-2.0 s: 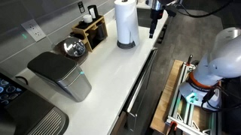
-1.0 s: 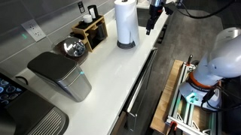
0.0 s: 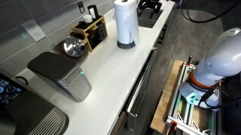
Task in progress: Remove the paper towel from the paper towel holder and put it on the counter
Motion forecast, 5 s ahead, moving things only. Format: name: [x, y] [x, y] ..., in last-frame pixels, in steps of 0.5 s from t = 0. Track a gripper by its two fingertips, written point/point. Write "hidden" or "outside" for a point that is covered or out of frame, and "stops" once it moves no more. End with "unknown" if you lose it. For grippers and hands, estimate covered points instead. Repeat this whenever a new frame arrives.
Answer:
white paper towel roll: [126, 22] [126, 22] [125, 22] [126, 22] [126, 22] [126, 22] [126, 22] [126, 22] [127, 21] [127, 21] [127, 16]
gripper: [149, 18]/[139, 16] [144, 14]/[134, 7] [141, 12]/[132, 3] [140, 10]/[131, 2] [139, 10]/[130, 1] [136, 9]/outside [135, 10]/[125, 1] [135, 9]/[126, 2] [134, 7]/[127, 2] [135, 5]/[129, 1] [135, 1]/outside

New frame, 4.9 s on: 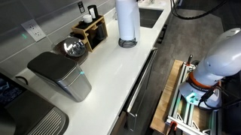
white paper towel roll: [127, 18] [127, 12] [127, 1] [126, 0] hidden hidden hidden hidden [127, 41] [123, 44] [121, 46]
gripper: [135, 2]/outside outside outside outside outside outside outside outside [132, 11]/[126, 7] [128, 25]/[122, 23] [127, 23]/[118, 17]

